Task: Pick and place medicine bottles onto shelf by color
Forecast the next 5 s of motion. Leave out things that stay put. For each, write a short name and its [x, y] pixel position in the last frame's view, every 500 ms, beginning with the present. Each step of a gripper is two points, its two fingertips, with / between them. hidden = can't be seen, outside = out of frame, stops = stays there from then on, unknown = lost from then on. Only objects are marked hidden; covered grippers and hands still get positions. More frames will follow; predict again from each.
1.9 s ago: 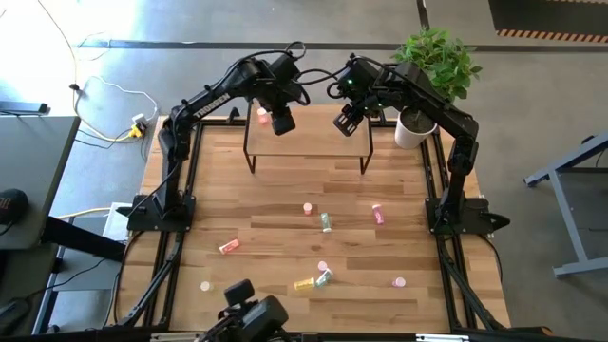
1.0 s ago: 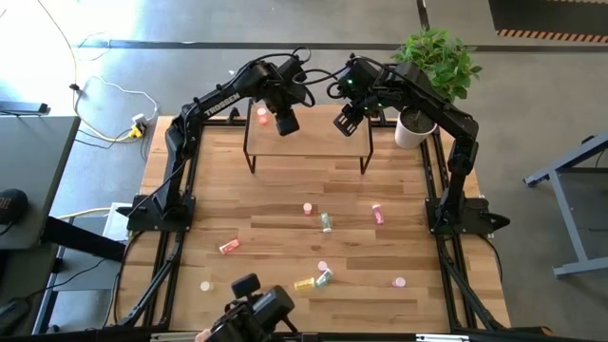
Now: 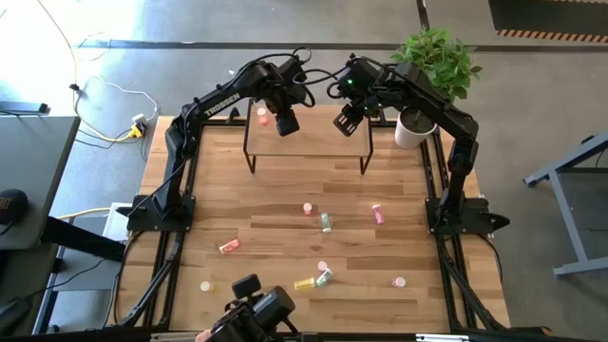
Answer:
robot's left gripper: [286, 112]/[288, 119] [286, 112]/[289, 119] [288, 111]/[291, 119] [287, 108]/[291, 116] [287, 106]/[291, 117] [286, 99]/[291, 110] [287, 111]/[291, 122] [278, 140]/[281, 151] [272, 165]/[273, 176] [269, 197]/[267, 208] [264, 217]/[261, 229]
robot's right gripper: [346, 115]/[352, 108] [346, 115]/[352, 108] [346, 115]/[352, 108] [346, 115]/[352, 108] [346, 115]/[352, 108] [348, 116]/[354, 110] [343, 127]/[349, 120] [349, 149]/[354, 141] [354, 183]/[359, 177] [347, 219]/[351, 213] [335, 252]/[338, 239]

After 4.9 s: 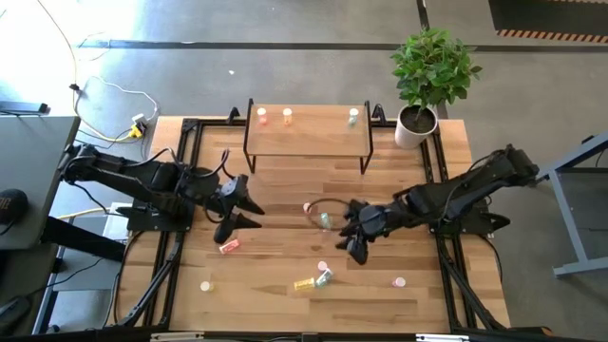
pink medicine bottle: [322, 268] hidden hidden hidden hidden hidden [316, 219] [322, 173] [329, 127] [333, 105] [328, 105]
robot's left gripper: [265, 215]/[262, 227] [264, 216]/[262, 228] [265, 215]/[264, 226] [265, 214]/[264, 225] [265, 213]/[264, 225] [265, 213]/[264, 225] [266, 212]/[264, 224] [267, 194]/[268, 207] [268, 168]/[271, 179] [267, 159]/[271, 168] [266, 159]/[271, 168]
robot's right gripper: [336, 246]/[340, 236] [330, 269]/[328, 254] [325, 274]/[322, 259] [323, 275]/[320, 261] [322, 271]/[321, 265] [322, 268]/[321, 261] [315, 234]/[316, 228] [318, 178]/[320, 172] [329, 119]/[332, 113] [332, 110]/[335, 105] [325, 109]/[327, 103]

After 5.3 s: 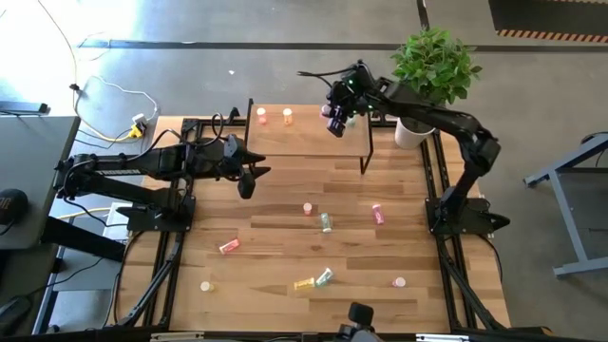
robot's left gripper: [266, 159]/[271, 168] [266, 159]/[271, 169] [266, 159]/[271, 169] [266, 163]/[270, 173] [266, 163]/[270, 173] [267, 164]/[271, 174] [267, 165]/[270, 174] [266, 166]/[269, 175] [260, 188]/[263, 197] [236, 231]/[237, 241] [210, 264]/[208, 275]
robot's right gripper: [323, 115]/[325, 109] [321, 123]/[322, 117] [321, 123]/[322, 117] [321, 123]/[323, 116] [320, 123]/[322, 115] [320, 119]/[323, 112] [321, 119]/[323, 112] [321, 115]/[324, 108] [320, 114]/[323, 106] [319, 113]/[323, 106] [313, 124]/[317, 117]

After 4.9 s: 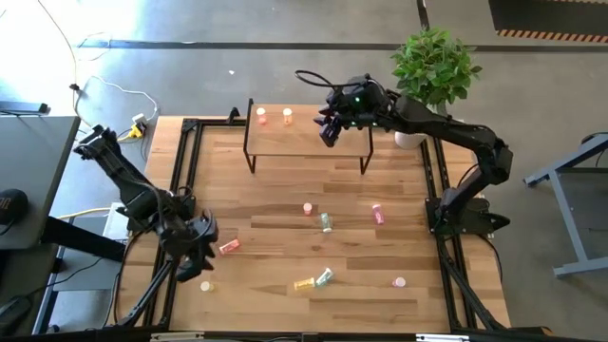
yellow medicine bottle: [207, 286] [207, 286] hidden hidden hidden hidden hidden hidden hidden hidden [284, 123]
robot's left gripper: [214, 259]/[213, 270] [204, 276]/[202, 289] [203, 278]/[202, 291] [208, 281]/[207, 293] [209, 283]/[209, 291] [211, 284]/[211, 292] [240, 252]/[240, 260] [263, 202]/[263, 209] [269, 140]/[271, 148] [269, 109]/[272, 116] [283, 125]/[285, 131]
robot's right gripper: [314, 121]/[319, 114] [313, 141]/[317, 134] [314, 150]/[318, 142] [314, 150]/[318, 143] [314, 150]/[318, 143] [314, 150]/[318, 143] [315, 150]/[319, 142] [320, 133]/[325, 127] [326, 122]/[331, 116] [328, 117]/[334, 111] [328, 117]/[334, 112]

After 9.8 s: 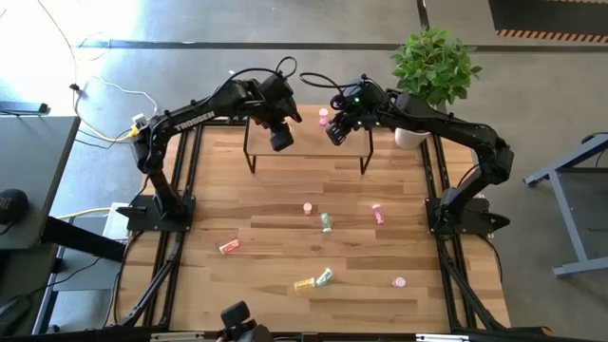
robot's left gripper: [284, 122]/[287, 131] [279, 133]/[282, 142] [287, 161]/[289, 170] [291, 181]/[293, 190] [282, 201]/[283, 210] [282, 207]/[281, 217] stops
robot's right gripper: [330, 122]/[335, 117] [331, 145]/[335, 138] [340, 172]/[343, 165] [342, 190]/[345, 184] [338, 203]/[341, 195] [325, 216]/[329, 204] [313, 218]/[318, 207] [308, 219]/[313, 208] stops

